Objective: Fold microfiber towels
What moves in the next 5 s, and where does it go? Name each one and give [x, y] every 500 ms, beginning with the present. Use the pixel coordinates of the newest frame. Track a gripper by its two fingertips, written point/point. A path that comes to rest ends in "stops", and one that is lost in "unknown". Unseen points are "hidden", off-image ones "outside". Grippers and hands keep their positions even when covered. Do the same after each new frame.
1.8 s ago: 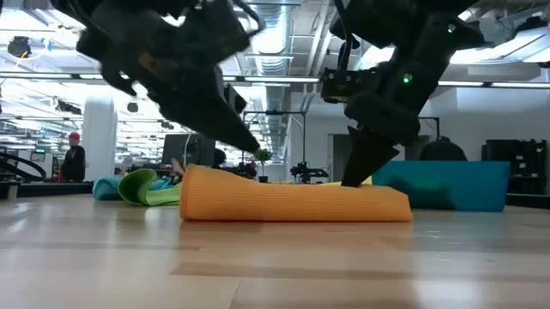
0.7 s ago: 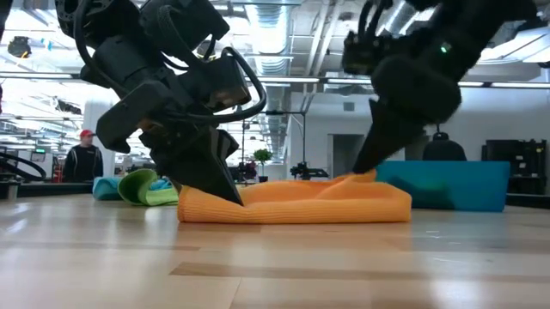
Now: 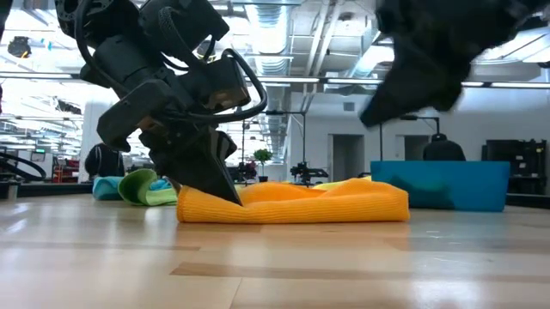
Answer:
orange microfiber towel: [293, 203] [290, 204] [294, 205] [293, 205] [291, 205] [288, 205] [287, 206] [288, 206] [284, 206] [280, 205] [276, 208]
robot's left gripper: [236, 215]/[236, 215] [228, 220]/[228, 220] [265, 165]/[265, 165] [242, 211]/[242, 211] [241, 212]/[241, 212] [249, 142]/[249, 142] [215, 213]/[215, 213] [216, 212]/[216, 212] [222, 165]/[222, 165] [214, 172]/[214, 172] [192, 228]/[192, 228]
robot's right gripper: [362, 123]/[366, 129] [395, 219]/[399, 218] [398, 217]/[401, 216] [401, 196]/[403, 196] [363, 190]/[369, 188] [368, 214]/[373, 212] [369, 213]/[374, 211] [329, 145]/[333, 148] [344, 227]/[350, 226] [340, 225]/[346, 224] [350, 195]/[353, 196]

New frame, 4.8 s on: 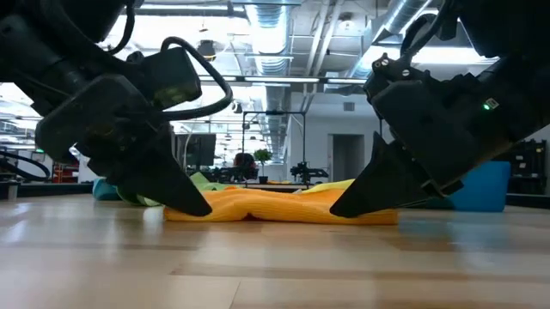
orange microfiber towel: [280, 206] [271, 210] [259, 210] [260, 210] [259, 212] [248, 215] [241, 215] stops
robot's left gripper: [200, 226]/[200, 226] [171, 222]/[171, 222] [209, 149]/[209, 149] [207, 184]/[207, 184] [202, 214]/[202, 214] [192, 215]/[192, 215] [191, 151]/[192, 150] [167, 175]/[183, 162] [180, 195]/[201, 183] [183, 210]/[201, 204] [194, 206]/[198, 205]
robot's right gripper: [343, 226]/[348, 225] [340, 145]/[344, 146] [342, 225]/[348, 223] [345, 222]/[351, 221] [341, 221]/[347, 220] [366, 167]/[370, 168] [344, 161]/[361, 172] [337, 167]/[362, 181] [330, 183]/[356, 193] [332, 204]/[357, 210] [340, 211]/[350, 213]

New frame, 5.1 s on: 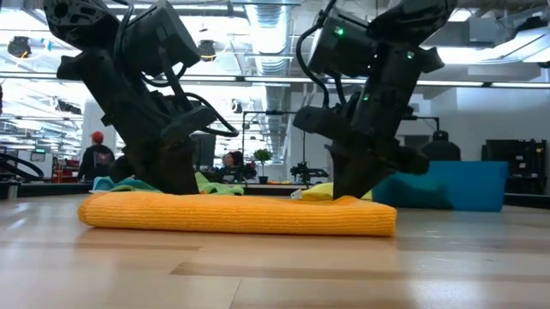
orange microfiber towel: [238, 213] [242, 213] [238, 207] [235, 200] [230, 192] [226, 189] [220, 192] [215, 196] [211, 209] [209, 215] [209, 215]
robot's left gripper: [195, 206]/[198, 205] [201, 198]/[202, 198] [202, 171]/[202, 171] [188, 145]/[188, 145] [144, 127]/[144, 127] [114, 136]/[114, 136] [84, 171]/[84, 171] [74, 159]/[74, 158] [25, 159]/outside [161, 83]/[158, 59] [164, 99]/[164, 98]
robot's right gripper: [338, 211]/[345, 212] [339, 201]/[339, 201] [343, 181]/[343, 181] [340, 119]/[340, 119] [371, 96]/[371, 96] [385, 141]/[385, 142] [387, 153]/[386, 155] [394, 153]/[389, 157] [457, 154]/[413, 175] [373, 57]/[357, 92] [338, 153]/[337, 157]

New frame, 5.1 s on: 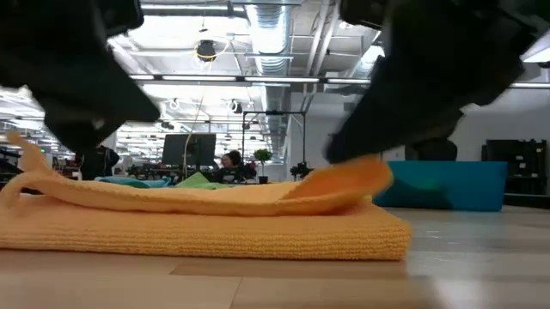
orange microfiber towel: [209, 215] [215, 223] [228, 225] [232, 226] [230, 227] [231, 226] [232, 224] [244, 223] [242, 227] [260, 221] [279, 215]
robot's left gripper: [158, 121]/[158, 121] [95, 173]/[95, 173] [52, 212]/[52, 212] [70, 149]/[70, 149] [196, 80]/[196, 80] [177, 223]/[177, 223] [173, 228]/[173, 228] [189, 105]/[189, 105] [149, 189]/[149, 189] [123, 261]/[123, 261] [208, 249]/[208, 249]
robot's right gripper: [334, 162]/[334, 165] [371, 253]/[368, 253] [407, 227]/[401, 229] [318, 124]/[320, 130] [317, 236]/[319, 237] [318, 198]/[319, 200] [328, 228]/[330, 228] [310, 112]/[312, 114] [290, 222]/[293, 223] [329, 272]/[330, 271] [293, 234]/[295, 233]

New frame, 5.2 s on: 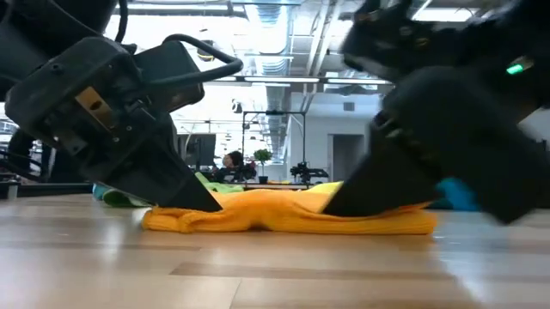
orange microfiber towel: [287, 213] [252, 194] [252, 204] [253, 209] [262, 209] [305, 178] [359, 125] [383, 110] [390, 122] [397, 133] [398, 146]
robot's left gripper: [208, 243]/[208, 243] [216, 103]/[216, 103] [180, 94]/[173, 80] [179, 157]/[171, 148] [199, 154]/[193, 145] [201, 98]/[196, 84] [188, 75]/[185, 67] [180, 93]/[178, 88] [180, 97]/[178, 93] stops
robot's right gripper: [333, 216]/[334, 214] [386, 48]/[393, 63] [359, 123]/[393, 148] [356, 204]/[395, 218] [384, 237]/[395, 239] [368, 150]/[369, 151] [381, 59]/[381, 59] [399, 66]/[399, 66] [395, 71]/[395, 70] [396, 88]/[396, 88] [395, 102]/[395, 102]

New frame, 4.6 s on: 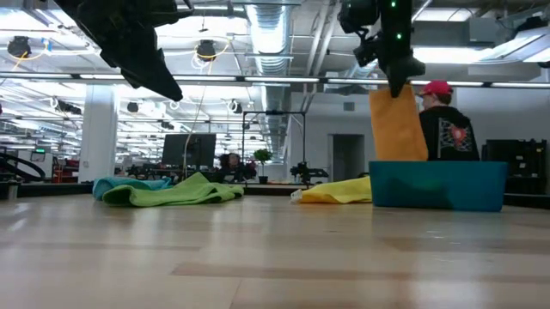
orange microfiber towel: [399, 136] [397, 147] [393, 152] [390, 154] [395, 159] hidden hidden hidden hidden hidden hidden
robot's left gripper: [182, 98]/[180, 94] [181, 98]/[181, 94] [180, 99]/[180, 95] [180, 99]/[180, 95] [178, 99]/[178, 94] [178, 99]/[177, 94] [173, 98]/[171, 92] [210, 10]/outside [198, 64]/[197, 51] [193, 73]/[192, 56] [186, 79]/[185, 63]
robot's right gripper: [398, 93]/[398, 93] [392, 103]/[392, 103] [388, 110]/[388, 110] [381, 105]/[380, 105] [406, 125]/[406, 124] [414, 142]/[410, 138] [430, 149]/[415, 138] [400, 59]/[409, 66] [356, 103]/[366, 109] [314, 172]/[322, 168] [323, 200]/[327, 196]

